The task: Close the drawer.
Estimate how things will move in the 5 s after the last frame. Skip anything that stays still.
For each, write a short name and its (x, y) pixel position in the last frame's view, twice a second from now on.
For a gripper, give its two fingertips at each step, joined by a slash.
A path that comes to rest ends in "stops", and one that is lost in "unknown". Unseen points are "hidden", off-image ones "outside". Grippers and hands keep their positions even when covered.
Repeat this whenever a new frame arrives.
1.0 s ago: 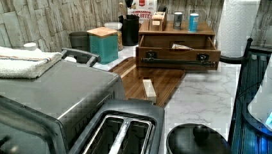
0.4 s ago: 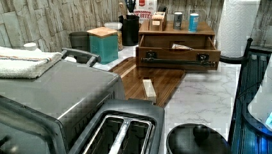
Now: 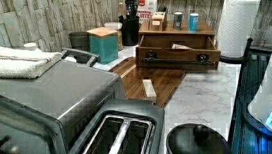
wooden drawer with black handle: (177, 51) (177, 51) (177, 51) (177, 51) (177, 51) (177, 51) (177, 51) (177, 50) (176, 47) (176, 43) (175, 40)
black robot gripper: (133, 15)/(131, 13) (130, 32)/(129, 30) (134, 47)/(133, 45) (146, 59)/(145, 57) (157, 71)/(156, 68) (174, 77)/(173, 75) (178, 75)/(178, 73) (176, 70)/(176, 68) (173, 65)/(173, 63) (173, 60)/(173, 58) (172, 55)/(172, 53)

